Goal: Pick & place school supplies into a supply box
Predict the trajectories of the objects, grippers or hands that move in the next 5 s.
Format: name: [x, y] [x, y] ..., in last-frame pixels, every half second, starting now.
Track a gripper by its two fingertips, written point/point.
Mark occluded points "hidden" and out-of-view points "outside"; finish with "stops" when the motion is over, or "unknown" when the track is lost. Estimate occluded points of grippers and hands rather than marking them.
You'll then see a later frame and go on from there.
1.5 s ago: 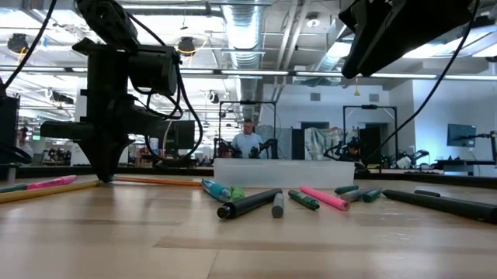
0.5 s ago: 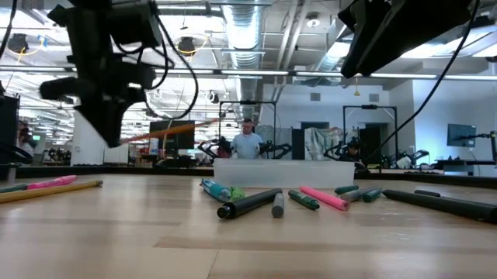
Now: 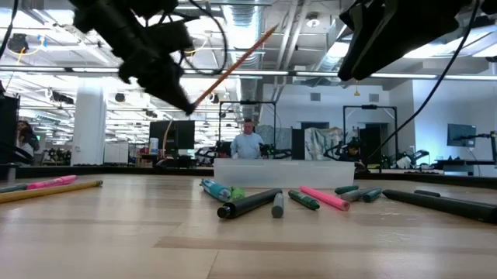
orange pencil: [234, 67] [251, 88] [268, 109] [285, 130] hidden hidden hidden hidden hidden hidden hidden
robot's left gripper: [195, 111]/[195, 111] [227, 141]/[226, 142] [238, 151]/[237, 152] [236, 151]/[235, 153] [233, 151]/[231, 155] [229, 112]/[227, 115] [185, 112]/[182, 114] [174, 131]/[171, 134] [181, 126]/[179, 129] [182, 125]/[181, 128] [184, 124]/[183, 127]
robot's right gripper: [355, 77]/[344, 78] [386, 60]/[370, 63] [426, 42]/[403, 46] [430, 40]/[410, 44] [430, 41]/[410, 44] [465, 92]/[458, 93] outside outside outside outside outside

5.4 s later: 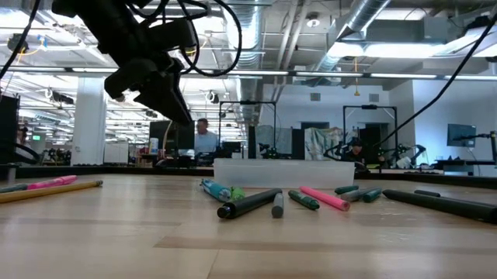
black marker: [443, 205] [443, 205] [443, 205] [443, 205] [443, 205] [443, 205] [440, 205] [424, 205] stops
robot's left gripper: [191, 121]/[189, 123] [193, 120]/[191, 122] [190, 119]/[188, 121] [187, 116]/[184, 118] [182, 116]/[178, 118] [165, 132]/[160, 136] [161, 141]/[156, 144] [163, 135]/[159, 139] [165, 133]/[161, 137] [164, 134]/[160, 138] [161, 136]/[157, 140]

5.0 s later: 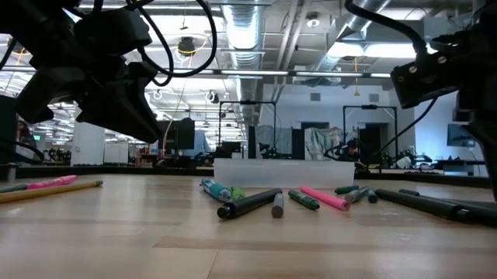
dark gray marker: [480, 205] [482, 205] [483, 205] [486, 205] [485, 179] [419, 161] [328, 137] [283, 146] hidden hidden hidden
robot's left gripper: [161, 136]/[157, 140] [160, 137]/[156, 141] [165, 133]/[161, 136] [165, 132]/[161, 135] [165, 132]/[162, 135] [165, 132]/[162, 135] [160, 136]/[157, 140] [143, 133]/[138, 136] [134, 127]/[128, 129] [129, 126]/[122, 128] [124, 127]/[117, 129]
robot's right gripper: outside outside outside outside outside [421, 162]/[421, 162] [326, 137]/[326, 137] [286, 146]/[286, 146] [285, 151]/[287, 147] [274, 90]/[273, 88] outside

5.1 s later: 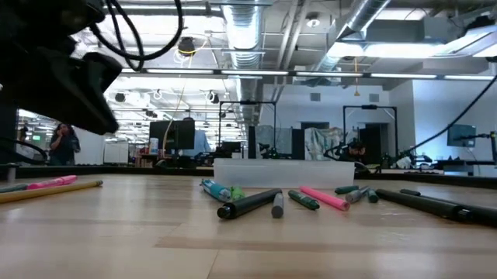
yellow pencil: [48, 191] [48, 191] [48, 191] [48, 191] [48, 191] [48, 191] [49, 191] [50, 190] [58, 188] [71, 186] [86, 185]
robot's left gripper: [114, 131]/[105, 132] [123, 116]/[114, 119] [117, 128]/[117, 128] [105, 142]/[108, 142] [85, 162]/[88, 163] [85, 177]/[89, 179] [78, 180]/[83, 181] [74, 198]/[79, 201] [86, 194]/[89, 195] [107, 190]/[109, 190] [131, 189]/[131, 190]

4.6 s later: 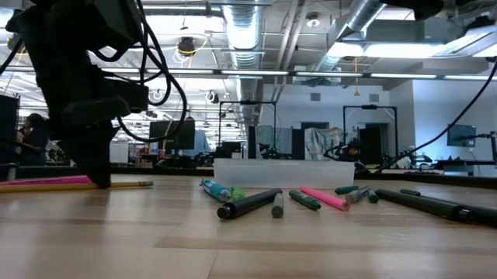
yellow pencil: [74, 186] [89, 185] [102, 184] [102, 184] [102, 184] [102, 184] [103, 179] [106, 169] [150, 138] [216, 114] [256, 115]
robot's left gripper: [114, 188]/[116, 189] [132, 190]/[132, 190] [122, 197]/[121, 198] [120, 197]/[117, 199] [121, 197]/[120, 197] [127, 195]/[126, 195] [134, 186]/[134, 187] [134, 174]/[133, 174] [175, 135]/[174, 135] [250, 100]/[250, 99] [280, 107]/[280, 106]

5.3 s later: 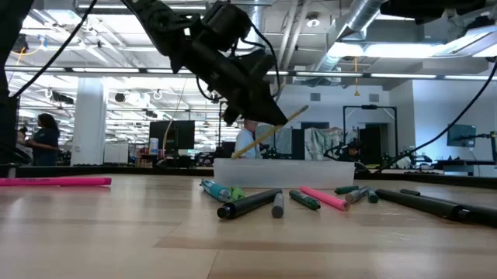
yellow pencil: [269, 133] [255, 158] hidden hidden hidden hidden hidden hidden hidden hidden hidden
black pen: [455, 206] [455, 206] [455, 206] [455, 206] [455, 206] [455, 206] [461, 207] [467, 207] [484, 205] stops
green pen: [371, 196] [371, 196] [371, 196] [371, 196] [371, 196] [371, 196] [383, 196] [395, 196] [408, 197] [412, 197] [413, 197]
gray pen: [356, 195] [356, 195] [356, 195] [356, 195] [356, 195] [356, 195] [365, 195] [374, 195] [387, 195] [394, 194] [399, 191]
robot's left gripper: [285, 121]/[286, 121] [281, 131]/[283, 129] [284, 130]/[286, 126] [228, 137]/[221, 136] [176, 122]/[161, 125] [174, 132]/[161, 136] [175, 138]/[163, 143] stops
robot's right gripper: [391, 2]/[383, 8] [384, 9]/[377, 15] [383, 45]/[378, 49] [395, 131]/[384, 130] [380, 161]/[367, 155] [367, 151]/[351, 148] [360, 199]/[343, 193] [358, 209]/[349, 205] [356, 205]/[352, 204] [360, 209]/[355, 207] [353, 195]/[352, 194]

